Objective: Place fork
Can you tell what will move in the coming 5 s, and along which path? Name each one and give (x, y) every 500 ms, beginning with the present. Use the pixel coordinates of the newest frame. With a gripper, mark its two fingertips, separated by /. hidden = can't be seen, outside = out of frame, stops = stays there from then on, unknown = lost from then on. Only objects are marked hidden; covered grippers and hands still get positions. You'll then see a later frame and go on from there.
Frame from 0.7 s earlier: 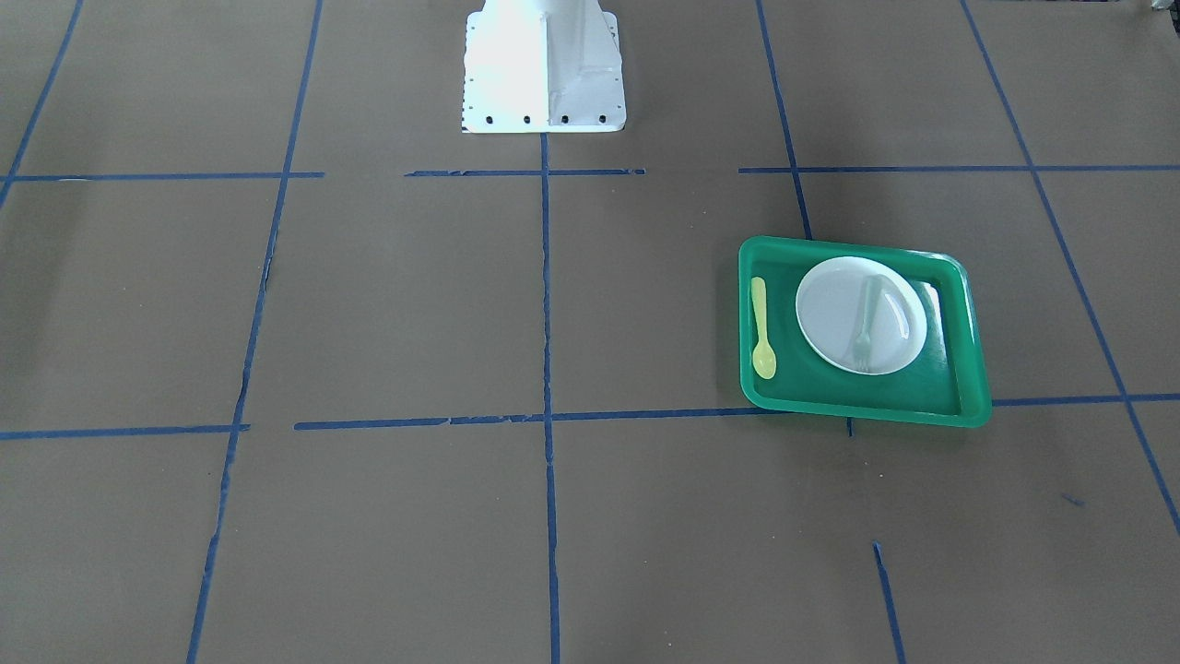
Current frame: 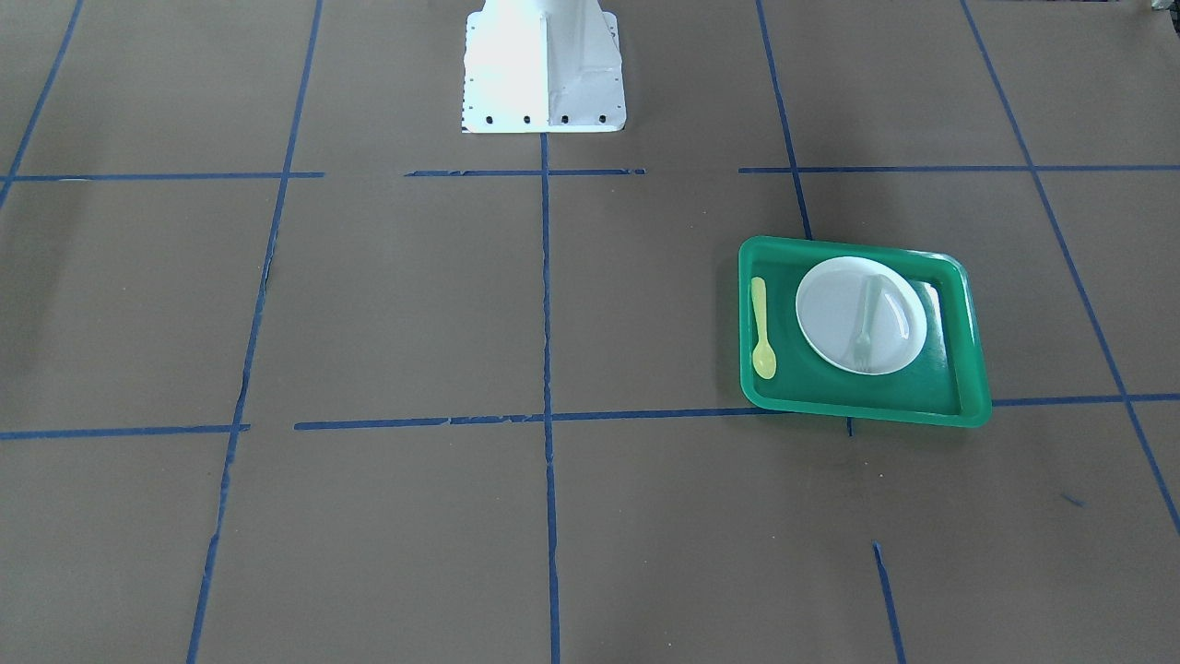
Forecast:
pale green plastic fork: (867, 323) (867, 323) (867, 323) (867, 323) (867, 323) (867, 323) (867, 323) (867, 323) (867, 323) (879, 327) (891, 331)
black robot gripper: outside outside outside (986, 278)/(1063, 302) (921, 285)/(992, 308) (855, 292)/(921, 314) (845, 295)/(902, 314) (850, 297)/(897, 312) (856, 299)/(892, 310) (869, 303)/(899, 312) (881, 307)/(905, 314)

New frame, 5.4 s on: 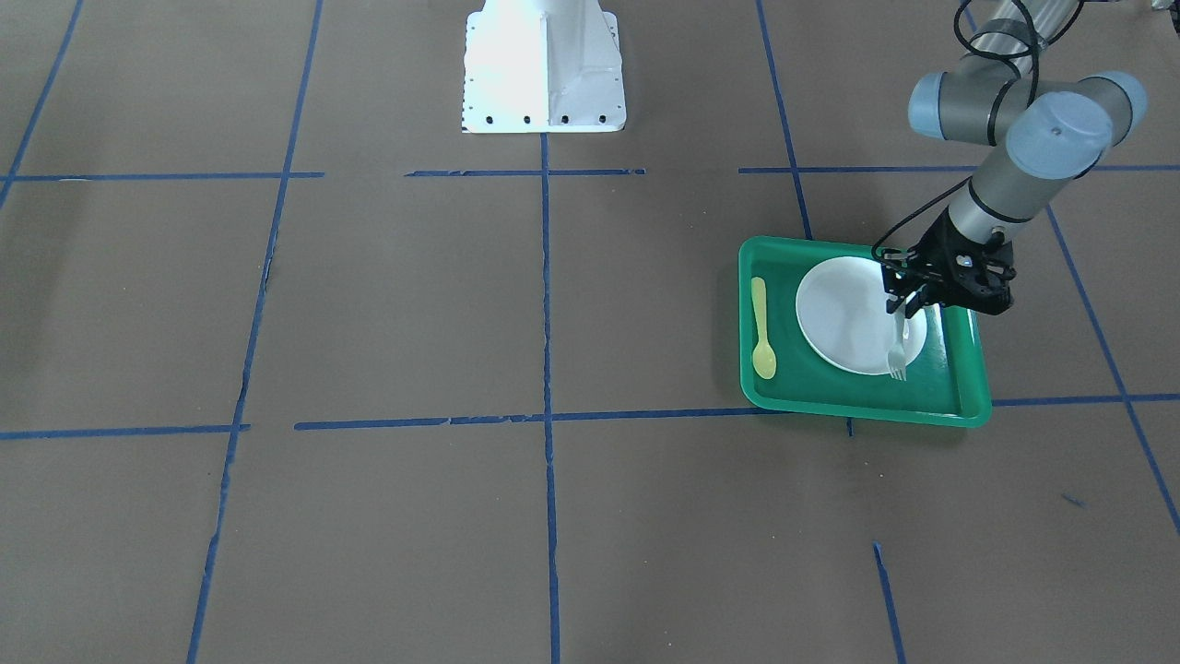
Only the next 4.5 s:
pale green plastic fork: (900, 334) (925, 333) (935, 332) stops
black robot gripper: (891, 310)/(909, 315) (916, 305)/(934, 309) (927, 303)/(948, 306) (930, 303)/(954, 306) (937, 303)/(968, 307) (967, 307)/(1027, 311) outside outside outside outside

